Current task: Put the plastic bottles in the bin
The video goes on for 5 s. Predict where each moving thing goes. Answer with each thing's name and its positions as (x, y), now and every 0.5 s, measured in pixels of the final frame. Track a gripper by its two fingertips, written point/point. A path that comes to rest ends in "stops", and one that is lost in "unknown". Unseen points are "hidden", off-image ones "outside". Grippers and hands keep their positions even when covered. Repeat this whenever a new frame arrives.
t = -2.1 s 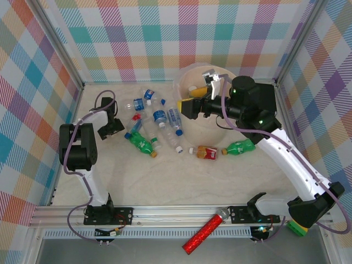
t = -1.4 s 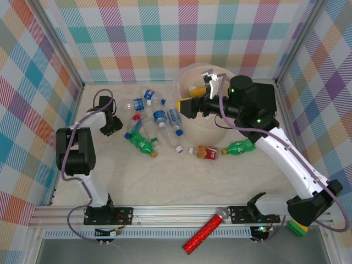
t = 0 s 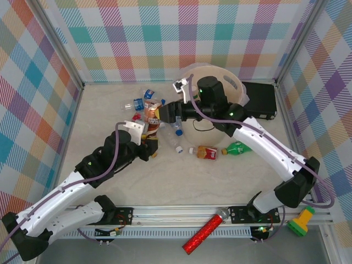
brown coffee bottle: (152, 117) (159, 122) (166, 120) (188, 102) (213, 80) (219, 81) (212, 94) (206, 102) stops
robot's left gripper: (151, 137)/(157, 139) (157, 141)/(163, 144) (154, 138)/(167, 145) (145, 134)/(164, 142) (145, 137)/(164, 145) (143, 138)/(162, 146) (140, 138)/(159, 145) (140, 140)/(159, 145) (135, 147)/(154, 146) (144, 154)/(155, 149) (145, 153)/(154, 147)
robot's right gripper: (156, 112)/(166, 108) (150, 116)/(159, 113) (154, 113)/(161, 111) (181, 92)/(191, 88) (208, 69)/(221, 66) (213, 69)/(225, 67) (206, 76)/(228, 73) (209, 76)/(232, 75) (205, 103)/(225, 101) (199, 110)/(218, 105) (199, 111)/(218, 106)

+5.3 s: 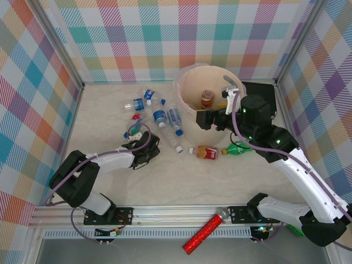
green soda bottle: (139, 138) (139, 139) (141, 134) (150, 127) (155, 124) (156, 124) (157, 123) (191, 92) (202, 91) (213, 89) (225, 107)
robot's left gripper: (145, 154)/(153, 149) (146, 155)/(152, 151) (146, 151)/(152, 147) (151, 143)/(157, 143) (155, 136)/(161, 139) (154, 139)/(161, 143) (145, 136)/(162, 144) (137, 137)/(156, 144) (137, 139)/(155, 145) stops
robot's right gripper: (197, 112)/(216, 107) (194, 114)/(213, 108) (192, 115)/(211, 109) (180, 111)/(196, 104) (159, 113)/(171, 109) (148, 119)/(156, 116) (150, 117)/(158, 114) (187, 83)/(198, 81) (209, 62)/(221, 61) (205, 68)/(223, 66) (206, 66)/(228, 64)

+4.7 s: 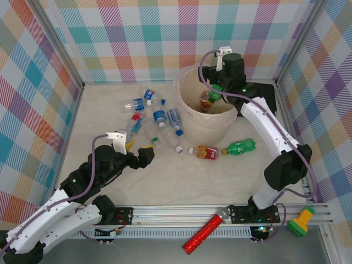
clear bottle with green neck band: (151, 133) (151, 133) (151, 133) (151, 133) (149, 130) (147, 126) (150, 123) (155, 120) (157, 122) (158, 124) (162, 122)
robot's left gripper: (135, 142)/(153, 146) (138, 143)/(157, 146) (139, 143)/(158, 143) (138, 144)/(155, 140) (147, 146)/(158, 141) (150, 144)/(159, 139) (152, 141)/(158, 139) (156, 134)/(162, 134) (156, 137)/(163, 139) (157, 142)/(163, 145) (153, 142)/(164, 148)
robot's right gripper: (203, 68)/(225, 65) (207, 69)/(229, 67) (213, 95)/(232, 95) (212, 109)/(229, 108) (215, 113)/(231, 111) (213, 114)/(229, 112) (212, 114)/(228, 113) (197, 114)/(211, 111) (170, 117)/(183, 113) (152, 122)/(163, 118) (151, 123)/(159, 120)

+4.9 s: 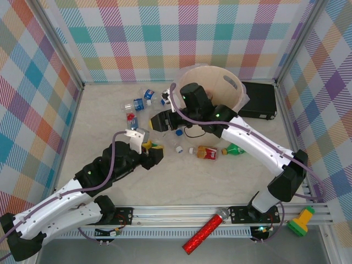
brown coffee bottle: (206, 102) (206, 102) (206, 102) (206, 102) (208, 104) (210, 104) (212, 103) (215, 102) stops
clear bottle with green neck band: (158, 126) (179, 107) (200, 87) (210, 81) (205, 93) (203, 100) (204, 104) (204, 108) stops
robot's left gripper: (154, 143)/(163, 147) (144, 138)/(162, 146) (142, 141)/(161, 147) (143, 142)/(161, 148) (142, 143)/(161, 148) (142, 143)/(161, 147) (150, 145)/(168, 150) (158, 146)/(176, 152) (159, 143)/(177, 150) (160, 142)/(178, 148) (159, 141)/(177, 146)
robot's right gripper: (150, 124)/(158, 121) (163, 112)/(172, 108) (198, 80)/(211, 78) (199, 70)/(211, 69) (188, 80)/(203, 76) (190, 79)/(211, 74) (206, 98)/(227, 97) (229, 124)/(249, 130) (237, 133)/(255, 144) (239, 134)/(251, 149) (242, 135)/(250, 150)

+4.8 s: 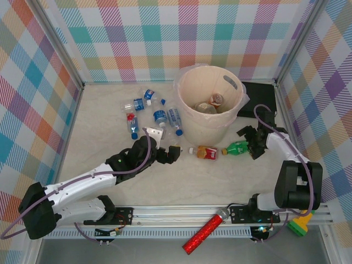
green soda bottle: (239, 147) (239, 147) (242, 140) (244, 121) (244, 85) (225, 79) (222, 103) hidden hidden hidden hidden
robot's left gripper: (159, 141)/(178, 147) (154, 139)/(173, 143) (142, 145)/(161, 147) (141, 145)/(161, 148) (144, 141)/(164, 143) (140, 142)/(160, 144) (136, 142)/(156, 143) (133, 144)/(154, 143) (156, 147)/(172, 142) (172, 150)/(183, 145) (175, 149)/(182, 146)
robot's right gripper: (240, 137)/(250, 152) (240, 138)/(247, 152) (242, 138)/(247, 147) (255, 117)/(261, 125) (243, 75)/(254, 80) (221, 73)/(234, 73) (211, 73)/(234, 72) (198, 83)/(220, 79) (193, 103)/(213, 100) (201, 104)/(220, 101) (201, 106)/(219, 103)

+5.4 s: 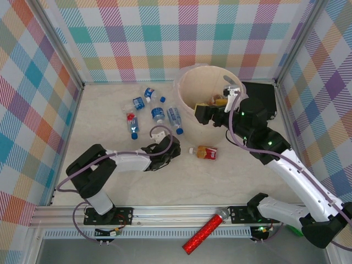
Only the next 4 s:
clear bottle with white cap: (168, 135) (163, 130) (158, 125) (157, 122) (158, 120) (178, 100) (210, 68) (209, 68) (200, 76)
cream bin with plastic liner: (208, 103) (208, 103) (208, 103) (208, 103) (208, 103) (212, 100) (219, 95) (217, 97) (212, 101)
robot's left gripper: (172, 149)/(176, 147) (165, 142)/(171, 141) (156, 139)/(162, 141) (154, 142)/(159, 144) (149, 141)/(162, 146) (140, 139)/(159, 144) (140, 142)/(159, 146) stops
robot's right gripper: (197, 106)/(215, 102) (184, 105)/(202, 101) (161, 109)/(175, 104) (148, 116)/(160, 112) (150, 117)/(158, 114) (170, 91)/(180, 88) (210, 54)/(222, 54) (210, 57)/(221, 58) (197, 66)/(207, 66)

